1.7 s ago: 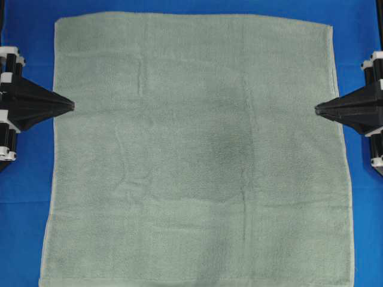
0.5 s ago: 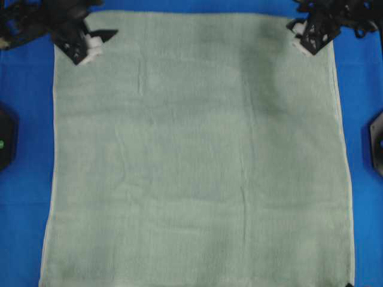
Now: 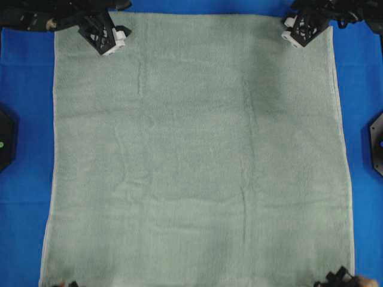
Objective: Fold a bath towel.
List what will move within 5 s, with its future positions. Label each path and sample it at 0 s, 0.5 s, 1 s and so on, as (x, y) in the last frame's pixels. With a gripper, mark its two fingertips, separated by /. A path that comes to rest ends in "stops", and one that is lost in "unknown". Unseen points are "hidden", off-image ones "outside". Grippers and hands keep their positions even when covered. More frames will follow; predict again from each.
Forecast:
pale green bath towel: (197, 152) (197, 152) (197, 156) (197, 177) (197, 207) (196, 219) stops
robot's left gripper: (122, 1)/(137, 31) (123, 25)/(125, 30) (118, 14)/(121, 19) (112, 105)/(113, 111) (100, 229)/(99, 236) outside (102, 270)/outside (87, 252)/outside (97, 163)/(97, 194) (93, 156)/(97, 184) (91, 165)/(92, 172)
robot's right gripper: (280, 26)/(298, 0) (287, 22)/(292, 14) (293, 8)/outside (288, 102)/(292, 92) (292, 237)/(293, 226) outside outside/(284, 276) (284, 256)/(296, 217) (294, 171)/(310, 142) (298, 172)/(314, 145) (306, 160)/(314, 149)

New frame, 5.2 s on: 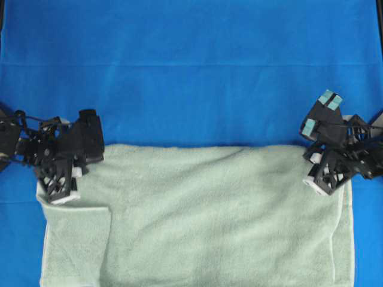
pale green bath towel: (196, 218) (195, 215) (211, 182) (223, 145) (224, 132) (218, 136) (212, 139) stops
robot's left gripper: (89, 168)/(90, 176) (69, 182)/(67, 192) (80, 227)/(76, 238) outside outside (176, 259)/(175, 269) (125, 182)/(126, 190) (119, 162)/(124, 190) (101, 165)/(106, 197) (109, 164)/(109, 198) (109, 164)/(109, 198)
robot's right gripper: (303, 161)/(311, 149) (313, 167)/(321, 151) (307, 92)/(321, 79) outside outside (324, 7)/outside (237, 5)/outside (219, 16)/outside (259, 17)/outside (280, 35)/(304, 10) (276, 44)/(298, 23)

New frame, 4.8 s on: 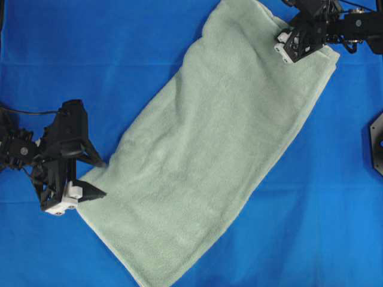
pale green bath towel: (209, 141) (209, 141) (208, 142) (192, 158) (185, 167) (184, 167) (184, 167) (184, 167) (184, 167) (184, 167) (193, 156)
robot's left gripper: (109, 164)/(109, 198) (109, 164)/(109, 198) (109, 163)/(109, 197) (110, 163)/(108, 198) (109, 166)/(107, 202) (110, 169)/(106, 204) (115, 176)/(104, 215) (115, 232)/(88, 262) (133, 234)/(107, 259) (128, 234)/(123, 239) (148, 212)/(143, 217)
robot's right gripper: (275, 44)/(298, 21) (282, 39)/(291, 29) (274, 52)/(285, 42) (227, 123)/(236, 111) (194, 150)/(203, 137) (190, 168)/(209, 140) (208, 148)/(229, 114) (249, 117)/(273, 87) (248, 120)/(271, 90) (245, 127)/(266, 97) (258, 131)/(278, 100)

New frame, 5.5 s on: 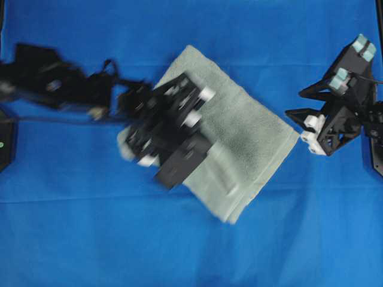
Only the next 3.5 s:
pale green bath towel: (209, 135) (211, 127) stops
robot's left gripper: (211, 127)/(206, 132) (235, 97)/(230, 102) (262, 84)/(235, 112) (232, 79)/(216, 119) (145, 85)/(140, 135) (62, 89)/(56, 136) (46, 98)/(40, 139) (46, 96)/(41, 137)
robot's right gripper: (284, 117)/(307, 87) (290, 112)/(314, 83) (290, 112)/(314, 81) (282, 112)/(301, 76) (297, 106)/(309, 60) (332, 105)/(342, 61) (339, 111)/(348, 71) (339, 111)/(348, 71)

